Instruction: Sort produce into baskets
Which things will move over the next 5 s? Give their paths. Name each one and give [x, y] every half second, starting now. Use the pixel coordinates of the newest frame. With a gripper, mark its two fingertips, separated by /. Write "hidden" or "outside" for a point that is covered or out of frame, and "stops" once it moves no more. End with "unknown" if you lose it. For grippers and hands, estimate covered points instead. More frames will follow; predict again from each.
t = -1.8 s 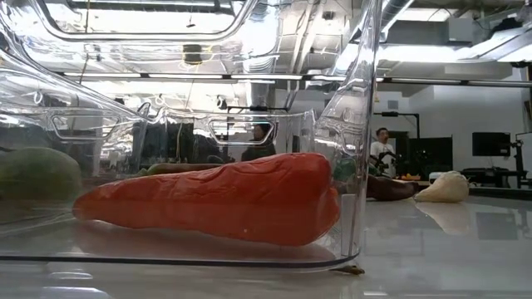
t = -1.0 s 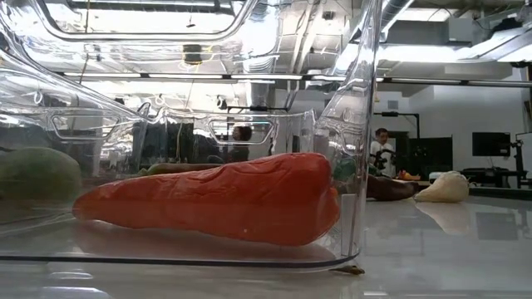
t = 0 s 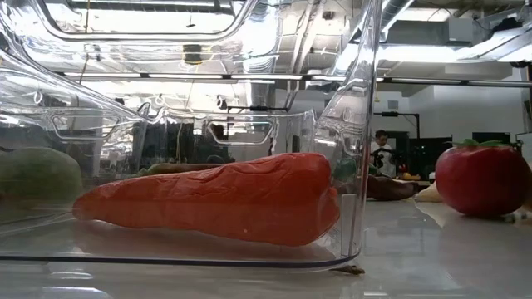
red tomato: [483, 179] [483, 179] [484, 179] [485, 179] [485, 179] [485, 179] [485, 179] [485, 179] [485, 177] [489, 172] [493, 166]
yellow pear: hidden hidden hidden [501, 135] [299, 12] [179, 23] [85, 59] [97, 170] [95, 174] stops
green mango: [32, 184] [32, 184] [32, 184] [32, 184] [32, 184] [32, 184] [28, 183] [17, 178] [23, 179] stops
robot's right gripper: outside outside outside [496, 143]/[495, 135] outside/[289, 27] outside/[165, 1] outside/[97, 31] [199, 49]/[212, 57] [382, 72]/[372, 84] [437, 163]/[430, 158] [461, 183]/[453, 180]

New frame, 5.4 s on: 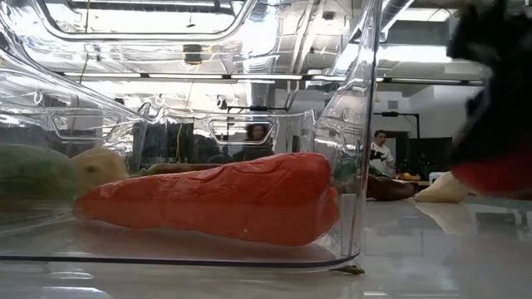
red tomato: [496, 161] [364, 12] [194, 7] [75, 53] hidden hidden hidden hidden hidden hidden hidden
dark avocado: hidden hidden hidden hidden hidden hidden hidden hidden [389, 40] [226, 18] [74, 62]
green mango: [25, 179] [25, 179] [25, 179] [25, 179] [21, 179] [17, 178] [17, 178] [17, 178] [17, 178] [17, 178] [11, 177]
robot's right gripper: [438, 160]/[434, 161] outside/[312, 18] outside outside/[62, 18] [225, 34]/[240, 43] [473, 98]/[466, 104] outside outside [416, 63]/[419, 79] outside outside/[82, 9]

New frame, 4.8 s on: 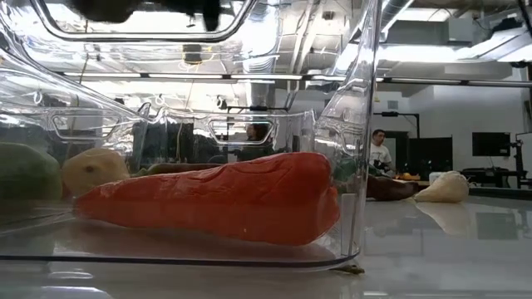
dark avocado: [103, 2] [30, 152] stops
dark purple eggplant: [384, 188] [384, 188] [385, 188] [386, 188] [387, 188] [364, 135] [340, 83] [316, 30] [268, 32] hidden hidden
white garlic bulb: [445, 188] [445, 188] [445, 188] [445, 188] [445, 188] [453, 188] [461, 188] [470, 189] [470, 189] [470, 189] [465, 188]
green mango: [17, 178] [3, 176] stops
robot's right gripper: outside [126, 50]/[154, 78] [299, 89]/[311, 91] [368, 169]/[365, 161] [371, 182]/[366, 173] [368, 185]/[364, 183] [361, 184]/[359, 184] [281, 16]/[278, 33] [227, 12]/[228, 42] [416, 112]/[411, 110] [477, 182]/[467, 168]

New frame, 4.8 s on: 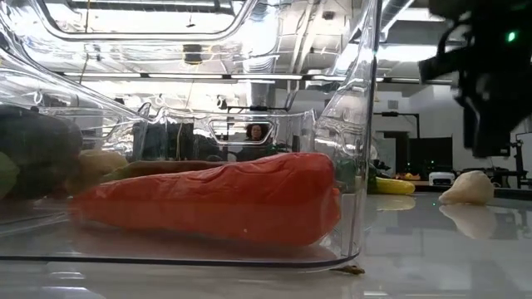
white garlic bulb: [470, 189] [458, 187] [441, 188] [434, 175] [326, 2] [287, 98] [298, 156] stops
robot's right gripper: [471, 158]/[462, 146] [475, 189]/[463, 175] [438, 184]/[434, 176] [429, 169]/[427, 166] outside outside/[256, 35] [294, 116]/[304, 115] [304, 145]/[314, 142] [299, 172]/[310, 168] [300, 169]/[308, 166] [284, 72]/[284, 87]

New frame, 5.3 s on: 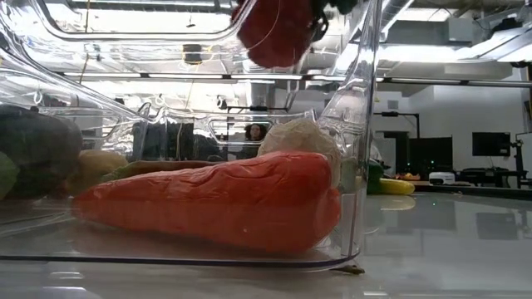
white garlic bulb: [298, 156] [300, 154] [300, 154] [300, 154] [300, 154] [300, 154] [301, 154] [301, 151] [301, 146] [301, 142] [301, 142]
reddish-purple sweet potato: [274, 27] [253, 111] [249, 152] [249, 152] [249, 152] [249, 152] [249, 152] [248, 152] [246, 150] stops
green bell pepper: [362, 176] [362, 176] [362, 176] [362, 176] [360, 164] [338, 87] [286, 72] [261, 100] [262, 110] [263, 121] [263, 121]
robot's right gripper: outside/[260, 27] [279, 28]/[278, 53] [331, 134]/[347, 128] [341, 172]/[359, 168] [338, 172]/[353, 170] [314, 69]/[317, 93] outside/[278, 38] [295, 47]/[305, 66] [368, 154]/[386, 149] [373, 175]/[391, 172] [375, 192]/[388, 190]

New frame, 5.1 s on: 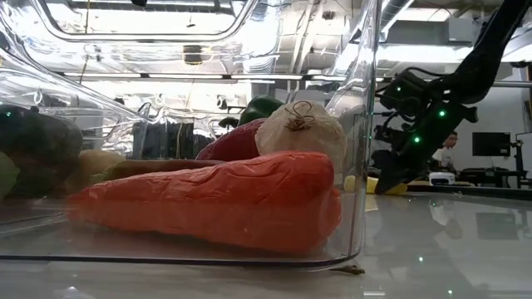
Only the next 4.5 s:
yellow corn cob: [376, 185] [343, 110] [285, 21] [210, 92] [98, 140] [100, 139] stops
dark brownish vegetable: [371, 181] [371, 181] [371, 181] [371, 181] [371, 181] [371, 181] [371, 181] [370, 181] [366, 178] [337, 116]
robot's right gripper: [375, 192]/[386, 190] [338, 118]/[340, 127] [294, 22]/[289, 41] [254, 50]/[251, 73] [313, 107]/[321, 107] [362, 157]/[374, 151] [357, 153]/[371, 148] [356, 172]/[374, 168] [350, 185]/[364, 181] [315, 127]/[318, 142]

